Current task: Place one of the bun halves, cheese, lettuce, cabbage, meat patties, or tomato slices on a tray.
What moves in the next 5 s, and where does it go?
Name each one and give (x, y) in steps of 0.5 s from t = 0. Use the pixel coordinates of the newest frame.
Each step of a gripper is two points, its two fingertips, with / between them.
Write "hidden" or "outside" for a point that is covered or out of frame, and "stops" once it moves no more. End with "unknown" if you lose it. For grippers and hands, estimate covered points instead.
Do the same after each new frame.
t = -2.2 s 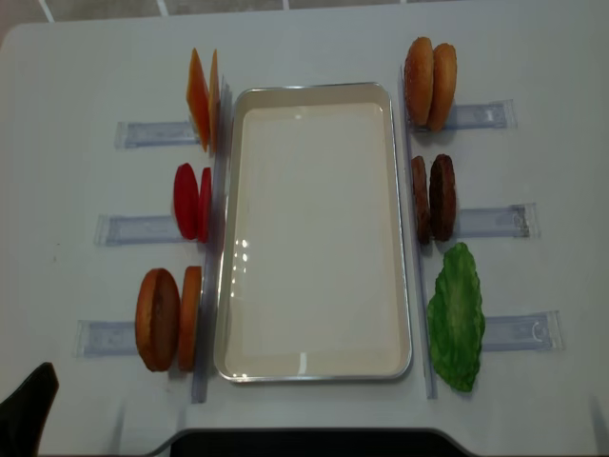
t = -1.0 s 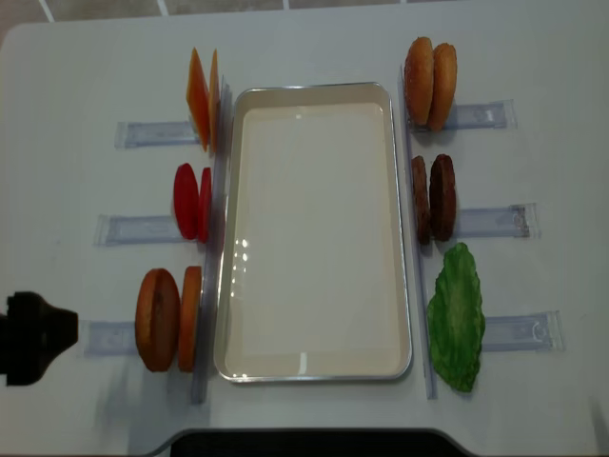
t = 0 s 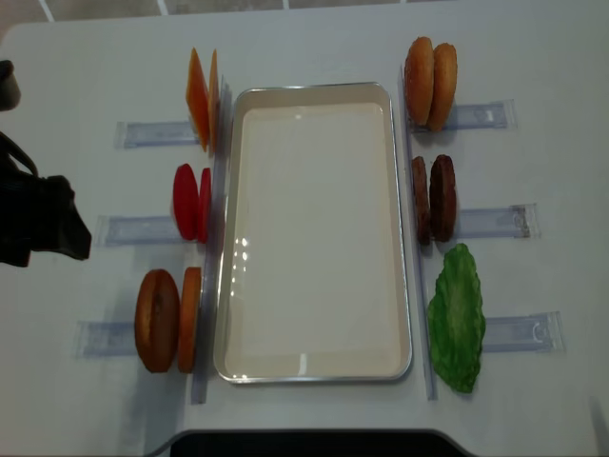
black robot gripper: (25, 266)/(86, 258) (87, 286)/(147, 287) (134, 298)/(192, 304) (154, 303)/(210, 309) (159, 309)/(214, 316) (162, 314)/(214, 322) (170, 316)/(206, 323) (176, 316)/(196, 321) stops

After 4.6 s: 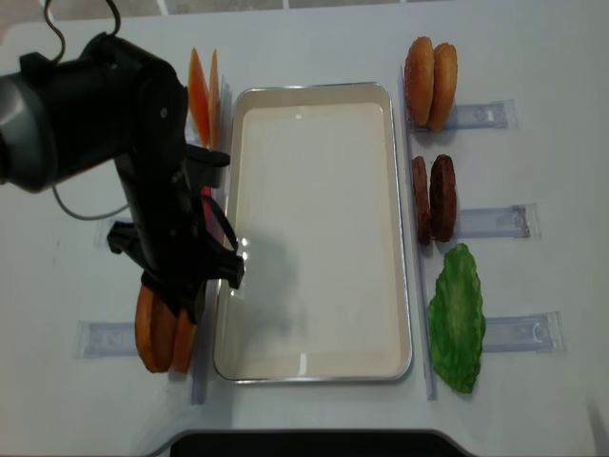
flat bun half with pale cut face: (186, 320) (185, 316) (194, 308) (206, 294) (233, 279) (272, 250) (313, 265) (317, 274) (319, 278) (311, 281) (302, 287)
black robot gripper: (176, 316)/(195, 323) (174, 311)/(193, 317) (175, 302)/(194, 308) (183, 290)/(202, 294) (210, 277)/(227, 280) (247, 254)/(261, 255) (288, 265)/(303, 265) (293, 273)/(307, 273) (294, 277)/(308, 277) (281, 284)/(309, 280) (246, 266)/(286, 265)

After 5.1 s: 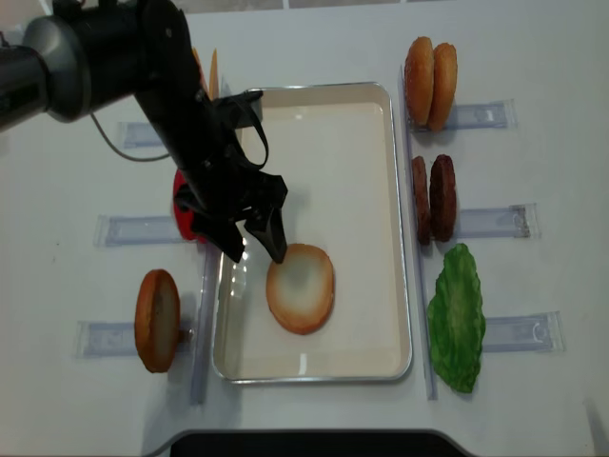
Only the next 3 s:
black robot gripper: (237, 261)/(280, 262) (201, 232)/(246, 240) (108, 184)/(157, 187) (20, 156)/(77, 152) (7, 236)/(49, 231) (11, 341)/(33, 337) (13, 404)/(23, 400)

